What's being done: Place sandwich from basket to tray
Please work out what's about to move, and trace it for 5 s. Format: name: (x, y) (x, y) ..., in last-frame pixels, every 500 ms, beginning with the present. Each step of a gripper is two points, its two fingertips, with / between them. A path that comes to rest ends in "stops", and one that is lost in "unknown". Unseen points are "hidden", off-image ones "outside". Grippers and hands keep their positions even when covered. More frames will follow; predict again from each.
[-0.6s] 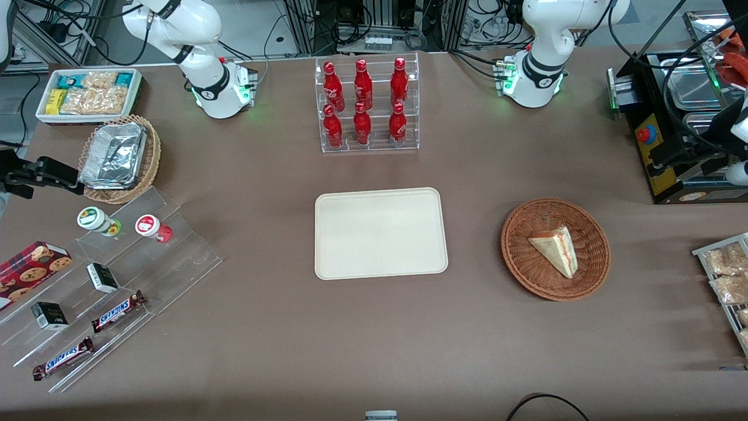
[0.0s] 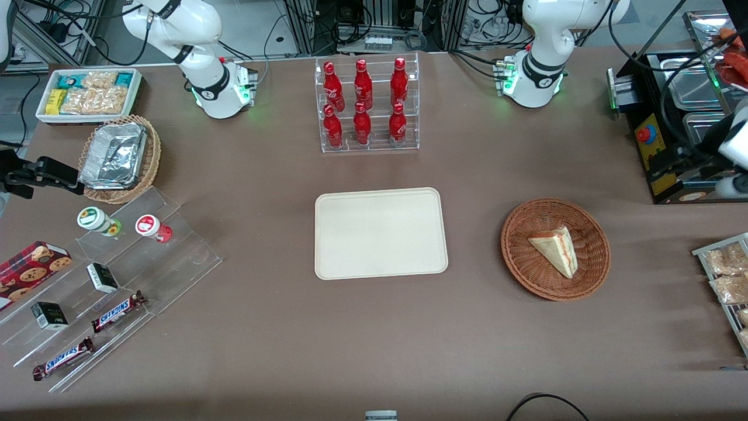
triangular sandwich: (556, 250) (556, 250) (556, 250) (556, 250) (556, 250) (556, 250) (555, 250) (554, 249) (534, 247) (465, 242) (412, 238)
gripper: (650, 178)/(700, 175) (616, 221)/(656, 214) (585, 233)/(618, 221) (560, 238)/(589, 224) (551, 243)/(579, 229) (548, 246)/(575, 231) (547, 247)/(569, 235) (555, 243)/(564, 238) (541, 234)/(548, 232) (457, 222)/(464, 222) (404, 222)/(410, 223)

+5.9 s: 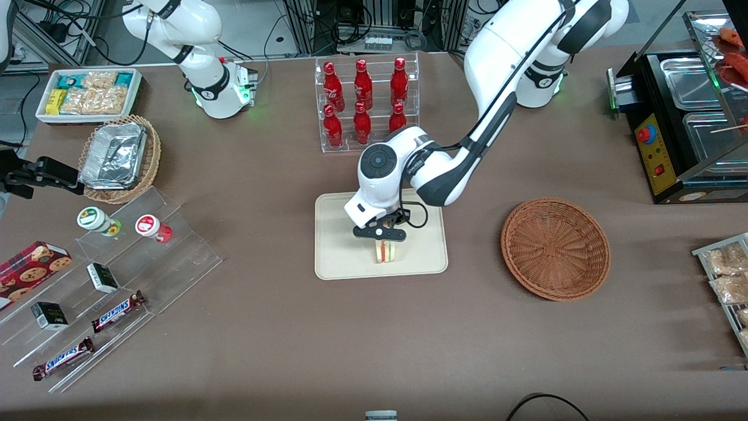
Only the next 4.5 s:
gripper: (383, 225)/(388, 225) (377, 223)/(389, 224) (368, 224)/(400, 225) (412, 237)/(450, 232) (469, 236)/(510, 228) (523, 229)/(568, 223) (576, 214)/(623, 212) (610, 198)/(658, 196) (623, 181)/(673, 178) (620, 177)/(669, 175)

